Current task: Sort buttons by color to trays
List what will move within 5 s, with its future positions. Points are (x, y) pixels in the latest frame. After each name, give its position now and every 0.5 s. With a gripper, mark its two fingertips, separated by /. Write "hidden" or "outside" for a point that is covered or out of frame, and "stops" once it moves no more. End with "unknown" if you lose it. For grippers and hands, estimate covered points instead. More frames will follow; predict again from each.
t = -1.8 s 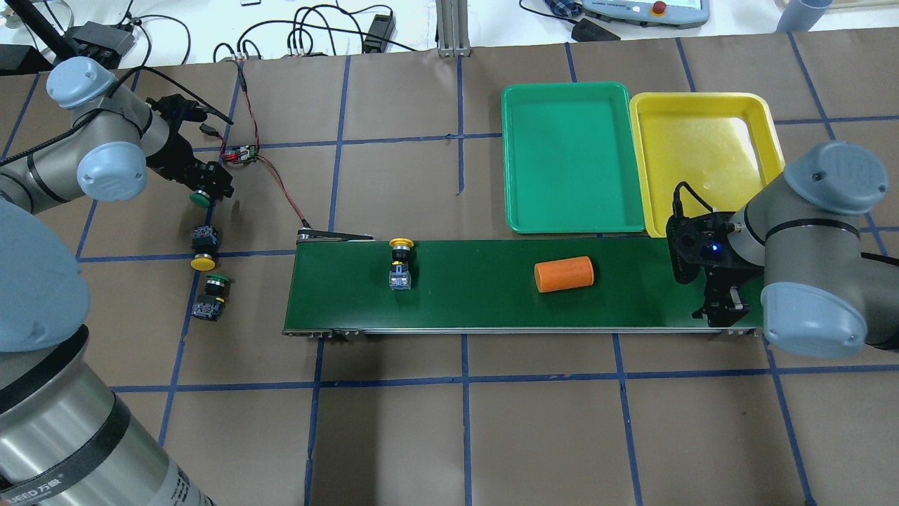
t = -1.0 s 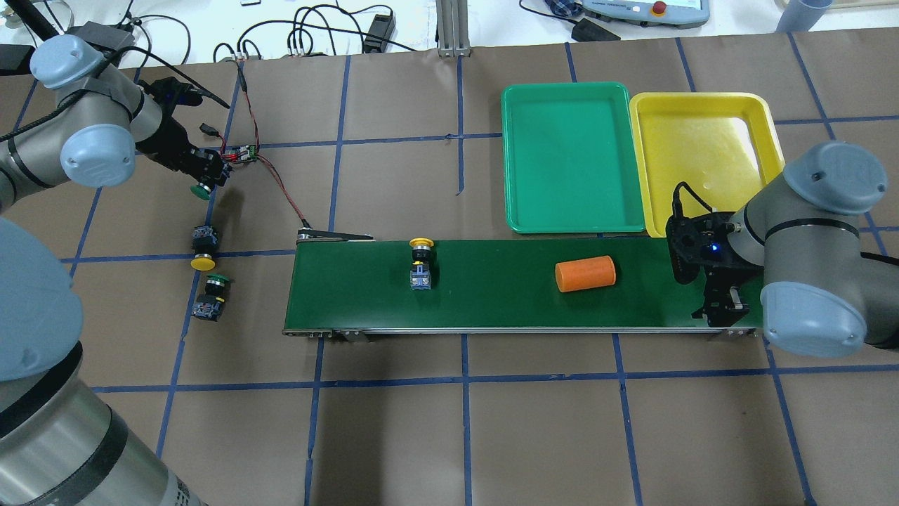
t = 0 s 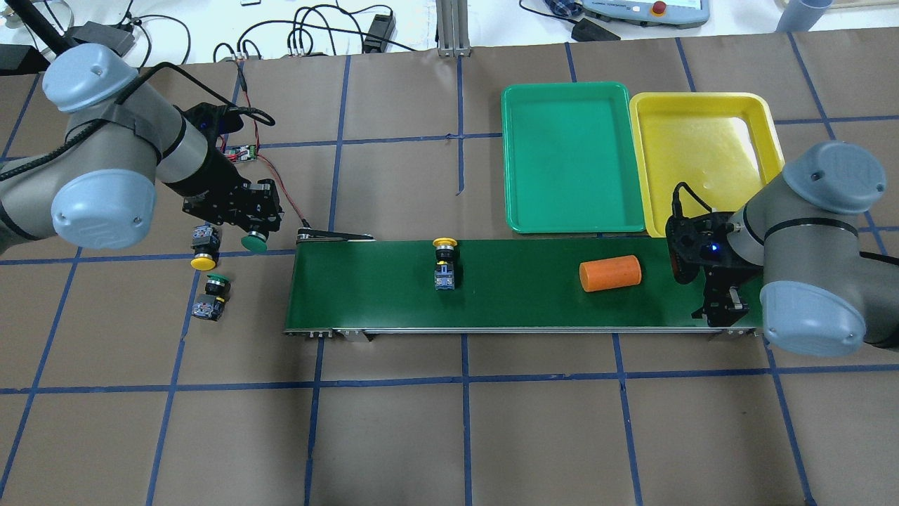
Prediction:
yellow push button: (445, 264) (457, 264) (470, 264) (482, 264) (495, 264) (508, 264) (522, 264) (534, 264) (547, 264) (559, 264) (571, 264)
orange cylinder: (610, 274) (623, 274) (636, 274) (648, 274) (654, 276) (658, 278) (663, 280) (671, 280) (679, 279) (689, 281) (708, 283)
green push button: (258, 228) (292, 249) (308, 268) (321, 276) (334, 276) (346, 275) (359, 275) (372, 275) (384, 275) (396, 275) (409, 275)
yellow push button: (204, 247) (204, 247) hidden hidden hidden (204, 247) (204, 247) (204, 247) (204, 247) (209, 243) (219, 220)
robot's left gripper: (255, 229)/(277, 226) (292, 254)/(314, 250) (304, 268)/(325, 264) (289, 271)/(331, 263) (236, 240)/(290, 230) (136, 226)/(190, 214) (145, 241)/(194, 228) (174, 242)/(220, 230) (189, 247)/(232, 236) (202, 244)/(221, 239) (205, 217)/(225, 213)

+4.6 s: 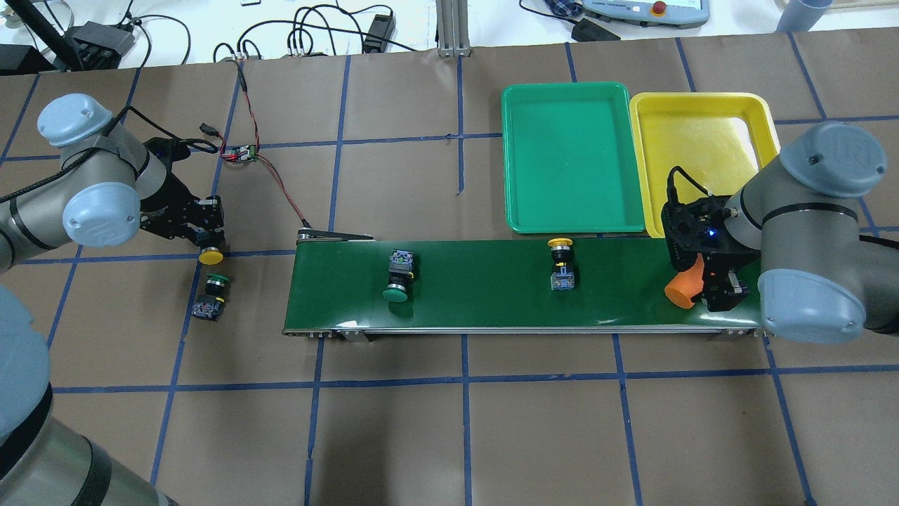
yellow push button: (562, 264) (573, 264) (587, 263) (600, 263) (614, 263) (628, 263) (640, 263) (653, 263) (662, 263) (670, 264) (672, 264)
orange cylinder: (691, 281) (711, 284) (726, 278) (741, 276) (751, 275) (763, 275) (773, 275) hidden hidden hidden hidden
green push button: (399, 275) (412, 275) (424, 275) (437, 275) (451, 275) (463, 275) (477, 275) (490, 275) (503, 275) (517, 275) (531, 275)
yellow push button: (211, 242) (221, 215) (254, 216) (293, 243) (300, 259) (303, 270) (317, 274) (331, 274) (344, 274) (357, 274) (370, 274)
robot's left gripper: (201, 241)/(221, 237) (210, 213)/(231, 209) (249, 212)/(271, 210) (289, 237)/(310, 238) (298, 254)/(319, 256) (299, 264)/(320, 266) (286, 257)/(329, 261) (237, 230)/(290, 234) (163, 241)/(216, 244) (163, 284)/(213, 285) (181, 299)/(228, 301)
robot's right gripper: (695, 296)/(683, 243) (695, 296)/(683, 243) (694, 296)/(682, 243) (694, 298)/(682, 245) (680, 296)/(689, 247) (660, 283)/(696, 250) (650, 276)/(699, 262) (653, 281)/(707, 272) (651, 282)/(705, 274) (647, 277)/(700, 269) (652, 280)/(692, 269)

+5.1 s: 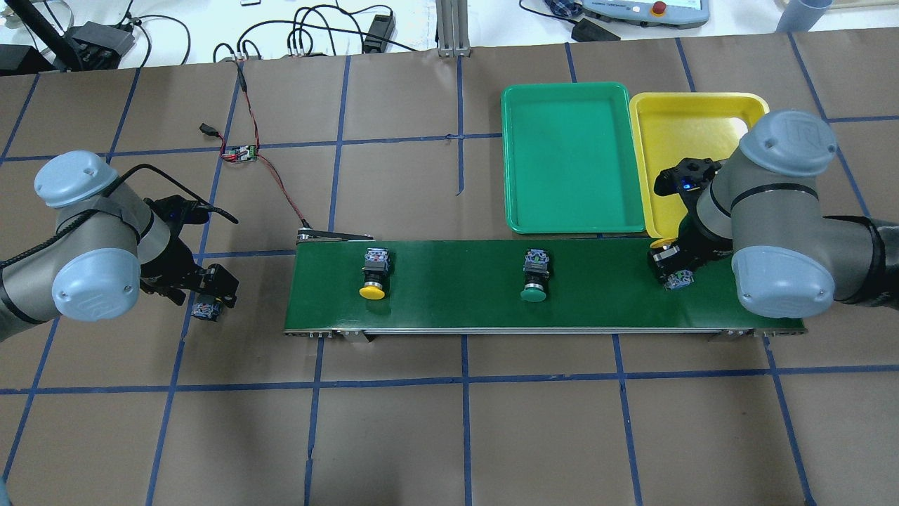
yellow push button: (671, 264) (697, 209) (729, 166) (721, 187) (721, 188) hidden hidden hidden hidden hidden (721, 188)
green push button: (535, 275) (548, 275) (563, 275) (577, 275) (590, 275) (605, 275) (618, 275) (631, 275) (644, 275) (647, 272) (645, 210)
yellow push button: (374, 274) (388, 274) (401, 274) (414, 274) (427, 274) (441, 274) (454, 274) (468, 274) (480, 273) (493, 273) (506, 273)
green push button: (211, 298) (211, 298) (210, 297) (193, 269) (223, 231) (284, 239) (310, 257) (319, 260) (331, 259) (345, 259) (356, 259)
robot's left gripper: (185, 301)/(231, 303) (195, 301)/(235, 304) (205, 300)/(226, 302) (190, 272)/(212, 274) (218, 229)/(243, 228) (285, 244)/(309, 242) (301, 262)/(324, 262) (285, 262)/(331, 261) (231, 233)/(290, 234) (182, 221)/(255, 219) (168, 229)/(245, 222)
robot's right gripper: (657, 276)/(688, 267) (686, 220)/(709, 213) (720, 175)/(742, 168) (710, 187)/(752, 175) (688, 215)/(742, 205) (644, 244)/(701, 237) (629, 261)/(686, 259) (625, 265)/(681, 263) (625, 270)/(674, 268) (636, 270)/(661, 270) (637, 204)/(660, 203)

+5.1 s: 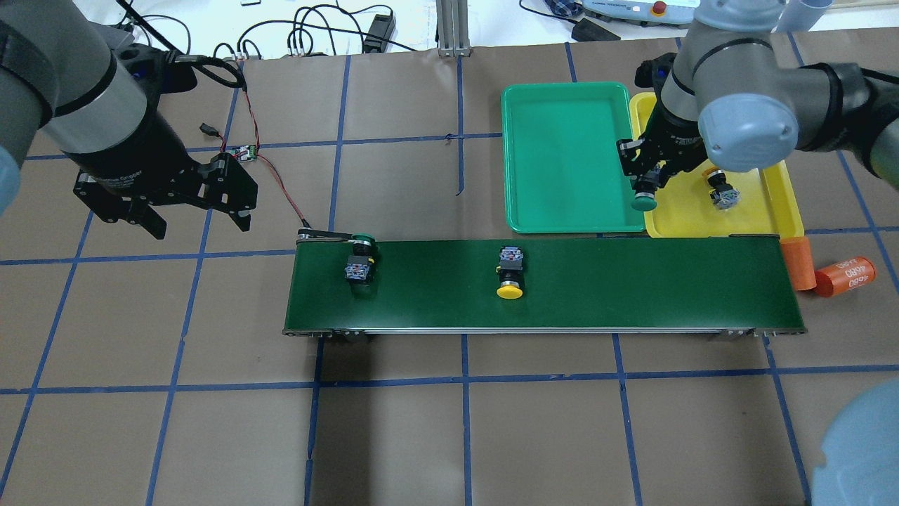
green push button: (645, 188) (606, 187) stops
yellow push button: (510, 273) (524, 273) (537, 273) (551, 273) (565, 273) (579, 273) (592, 273) (607, 273) (618, 273) (626, 254) (647, 230)
green push button: (360, 259) (374, 259) (387, 259) (399, 259) (412, 259) (425, 259) (439, 259) (453, 259) (466, 259) (479, 259) (492, 259)
robot's right gripper: (635, 182)/(658, 181) (602, 159)/(626, 157) (593, 167)/(643, 161) (615, 194)/(671, 186) (648, 232)/(706, 226) (644, 257)/(701, 255) (631, 259)/(687, 260) (595, 260)/(650, 261) (592, 267)/(639, 267) (611, 259)/(637, 258) (638, 198)/(663, 194)

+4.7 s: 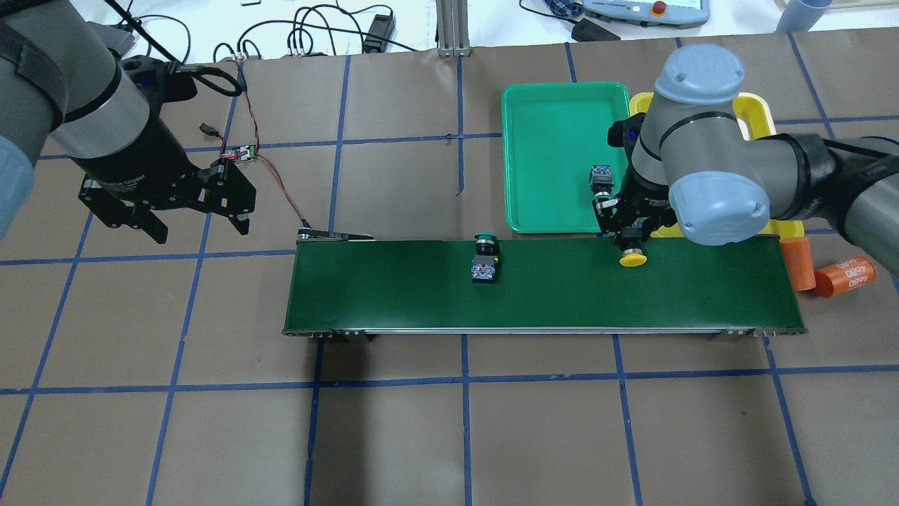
yellow push button: (631, 242) (661, 220) (690, 200) (690, 200) (690, 200) (690, 200) hidden hidden hidden hidden hidden
green push button: (485, 259) (498, 259) (512, 259) (525, 259) (540, 259) (553, 259) (566, 259) (576, 259) (583, 259) (591, 259) (602, 259)
robot's right gripper: (617, 236)/(642, 234) (668, 183)/(691, 178) (686, 182)/(716, 176) (688, 201)/(743, 192) (670, 255)/(730, 252) (643, 261)/(702, 256) (632, 262)/(690, 259) (602, 263)/(659, 261) (583, 265)/(638, 265) (581, 268)/(632, 268) (573, 269)/(617, 269)

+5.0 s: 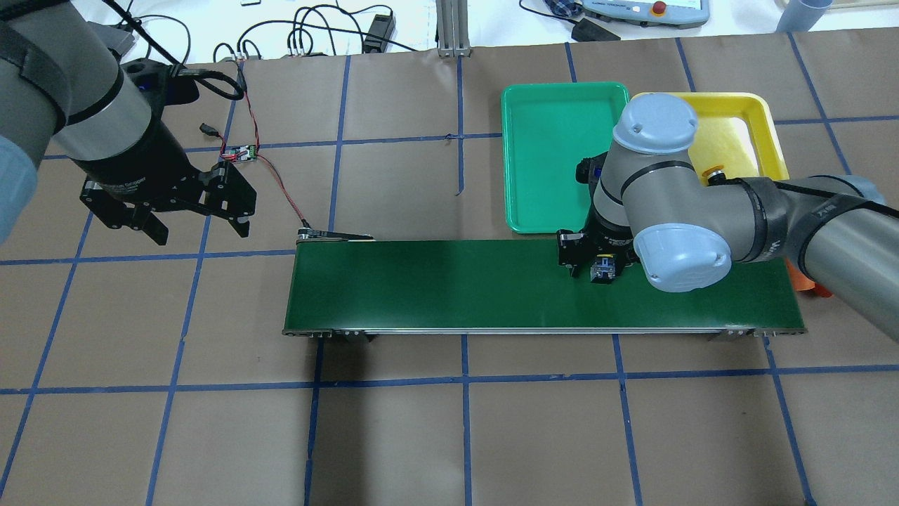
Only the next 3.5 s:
green push button: (603, 259) (594, 239) (585, 177) (565, 183) (546, 188) stops
robot's right gripper: (573, 269)/(617, 269) (584, 253)/(604, 253) (576, 186)/(596, 185) (568, 169)/(608, 169) (588, 172)/(639, 170) (623, 167)/(697, 165) (607, 186)/(688, 186) (595, 187)/(676, 184)

